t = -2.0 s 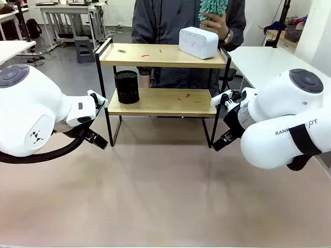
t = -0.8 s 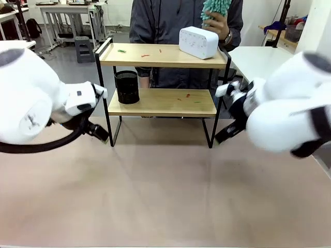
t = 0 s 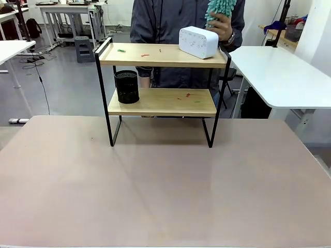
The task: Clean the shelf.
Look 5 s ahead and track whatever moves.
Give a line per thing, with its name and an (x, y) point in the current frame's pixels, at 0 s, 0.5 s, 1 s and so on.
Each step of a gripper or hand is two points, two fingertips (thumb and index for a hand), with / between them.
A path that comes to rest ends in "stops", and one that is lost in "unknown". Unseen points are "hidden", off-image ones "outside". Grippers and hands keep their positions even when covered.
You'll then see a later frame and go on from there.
teal microfiber duster: (222, 3) (264, 39) (262, 58) (259, 60) (257, 59) (256, 59) (256, 58) (274, 63) (295, 69) (308, 89) (308, 60)
hand on the left: (153, 114)/(148, 119) (154, 114)/(149, 119) (154, 114)/(150, 119) (155, 114)/(151, 119) (154, 114)/(150, 119) (154, 114)/(150, 119) (153, 114)/(149, 119) (146, 114)/(142, 119) (138, 114)/(134, 119) outside (131, 114)/(128, 119)
hand on the right: (224, 12)/(210, 14) (243, 53)/(234, 60) (243, 55)/(234, 67) (241, 54)/(232, 68) (239, 53)/(231, 67) (238, 53)/(230, 67) (237, 52)/(230, 67) (224, 71)/(221, 83) (208, 95)/(209, 104) (197, 110)/(201, 117) (192, 63)/(198, 67)
robot's right gripper: outside outside outside outside (269, 65)/(264, 36) (270, 61)/(268, 44) (269, 60)/(268, 48) (270, 56)/(269, 52) (323, 38)/(322, 34) outside outside

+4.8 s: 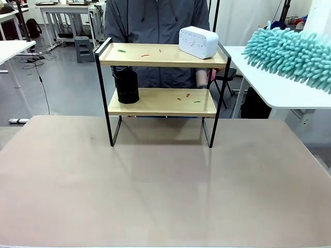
teal microfiber duster: (308, 61) (308, 59) (308, 54) (309, 48) (291, 36) (259, 21) (227, 19) (194, 34) (162, 42) (158, 42) (197, 32)
white box-shaped speaker: (199, 42) (199, 42) (190, 27) (182, 12) hidden hidden hidden hidden hidden hidden hidden
green scrap: (122, 51) (122, 51) (122, 51) (122, 51) (122, 51) (122, 51) (122, 51) (122, 51) hidden hidden (175, 161)
thin red scrap: (145, 55) (145, 55) (145, 55) (145, 55) (145, 55) (145, 55) (145, 55) (145, 55) (130, 57) (116, 95) (121, 170)
pink scrap: (160, 51) (160, 51) (160, 51) (160, 51) (160, 51) (160, 51) (160, 51) (160, 51) hidden hidden (141, 161)
hand on the left: (131, 114)/(128, 119) (130, 114)/(127, 119) (130, 114)/(127, 119) (130, 114)/(127, 119) (133, 114)/(130, 119) (137, 114)/(134, 119) (144, 113)/(140, 119) (153, 113)/(148, 119) stops
hand on the right: (195, 97)/(199, 104) (186, 12)/(196, 11) (187, 11)/(187, 8) (188, 10)/(177, 4) (190, 9)/(176, 5) (193, 8)/(181, 8) (203, 6)/(193, 6) (218, 5)/(207, 4) (220, 5)/(208, 8) (220, 2)/(208, 6) (220, 1)/(208, 1)
robot's right gripper: outside outside outside outside outside (273, 12)/(269, 12) (248, 23)/(244, 23) (213, 45)/(210, 44) (171, 50)/(167, 49) (187, 54)/(184, 53) (258, 33)/(259, 30)

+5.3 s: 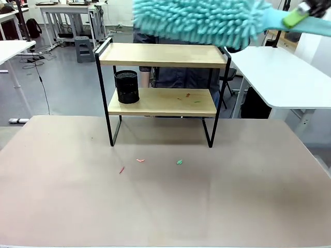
teal microfiber duster: (228, 18) (310, 47) (313, 80) (313, 77) (313, 74) (293, 86) (268, 103) (251, 109) (238, 98) (226, 97) (216, 103)
white box-shaped speaker: hidden (198, 5) (197, 42) stops
black mesh pen holder: (127, 87) (127, 87) (127, 87) (136, 79) (146, 71) (154, 51) (163, 28) (169, 14) (173, 15) (185, 13) (195, 11)
hand on the left: (152, 110)/(147, 117) (151, 109)/(146, 116) (151, 109)/(147, 116) (146, 89)/(141, 96) (141, 69)/(136, 75) (146, 47)/(145, 51) (153, 25)/(157, 27) (158, 12)/(166, 12) (163, 13)/(171, 13) (175, 13)/(185, 12) (185, 10)/(195, 9)
hand on the right: outside (209, 1)/(200, 1) (191, 27)/(201, 31) (206, 66)/(212, 71) (221, 105)/(224, 110) (220, 111)/(222, 117) (215, 108)/(217, 115) (212, 106)/(214, 114) outside (217, 107)/(219, 115) (219, 109)/(221, 116)
robot's right gripper: (290, 29)/(291, 25) outside outside outside outside outside outside (300, 124)/(297, 125) (262, 107)/(259, 107) (245, 109)/(241, 109) (234, 119)/(230, 119)

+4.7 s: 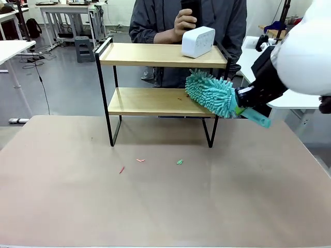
teal microfiber duster: (222, 98) (212, 106) (190, 121) (187, 135) (266, 124) (313, 118) (315, 120) (316, 123) (307, 125) (285, 129) (262, 132)
black mesh pen holder: (192, 12) (197, 10) (197, 11) (198, 12) (197, 13) (188, 23) (164, 48) (141, 72) (127, 87) stops
small orange scrap: (179, 99) (179, 99) hidden (131, 160) stops
red scrap: (188, 95) hidden (134, 127) (117, 165) stops
thin green scrap: (197, 102) hidden hidden (149, 161) stops
hand on the left: (182, 12)/(192, 11) (187, 9)/(197, 8) (187, 10)/(196, 9) (187, 11)/(197, 11) (187, 12)/(196, 12) (183, 25)/(191, 25) (175, 55)/(178, 58) (166, 84)/(165, 91) (161, 103)/(157, 110) stops
hand on the right: (217, 107)/(219, 115) (220, 110)/(222, 117) (220, 112)/(223, 119) stops
robot's left gripper: outside outside outside outside outside outside outside outside outside (49, 43)/(59, 71) (93, 63)/(98, 88)
robot's right gripper: (241, 112)/(237, 112) (229, 123)/(226, 123) (221, 131)/(219, 132) (241, 146)/(242, 147) (326, 134)/(327, 134) outside outside outside outside outside outside

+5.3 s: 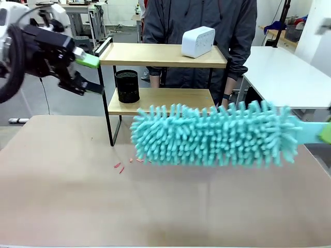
teal microfiber duster: (248, 134) (214, 124) (207, 119) (206, 118) (206, 119) (203, 123) (182, 122) (107, 71) (46, 37) (41, 65) (36, 93)
hand on the left: (160, 104)/(156, 112) (160, 105)/(156, 112) (160, 105)/(156, 113) (160, 105)/(156, 113) (160, 105)/(156, 113) (160, 105)/(156, 113) (160, 106)/(156, 114) (160, 108)/(156, 116) (152, 108)/(148, 114) (112, 95)/(106, 99) (72, 83)/(64, 84)
robot's left gripper: (97, 64)/(102, 88) (144, 89)/(146, 107) (146, 117)/(156, 130) (152, 126)/(155, 130) (155, 128)/(156, 129) (154, 128)/(156, 130) (140, 135)/(143, 137) (97, 81)/(100, 83) (15, 42)/(17, 47) (26, 102)/(26, 107) (24, 99)/(24, 104)
robot's right gripper: (326, 138)/(328, 139) (273, 120)/(275, 119) (269, 114)/(271, 113) (269, 115)/(270, 113) (270, 115)/(272, 114) (269, 116)/(279, 104) (280, 95)/(287, 73) (316, 130)/(314, 104) (312, 137)/(308, 111) stops

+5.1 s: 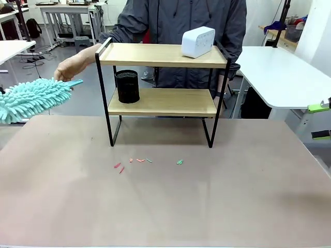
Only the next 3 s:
teal microfiber duster: (35, 99) (35, 99) (53, 86) (116, 49) (154, 31) (159, 30) (164, 30)
hand on the left: (64, 81)/(55, 81) (65, 81)/(60, 80) (78, 72)/(76, 76) (125, 66)/(128, 71) (154, 65)/(158, 70) (159, 65)/(164, 70) (164, 65)/(169, 70)
robot's left gripper: (23, 98)/(23, 103) (23, 95)/(24, 110) (25, 93)/(25, 112) (55, 93)/(61, 123) (94, 106)/(96, 134) (90, 106)/(93, 134) (90, 106)/(93, 134)
robot's right gripper: (312, 137)/(308, 111) (312, 137)/(308, 111) (312, 137)/(308, 111) (312, 137)/(308, 111) (255, 117)/(254, 89) (263, 116)/(263, 87) (263, 116)/(264, 87)

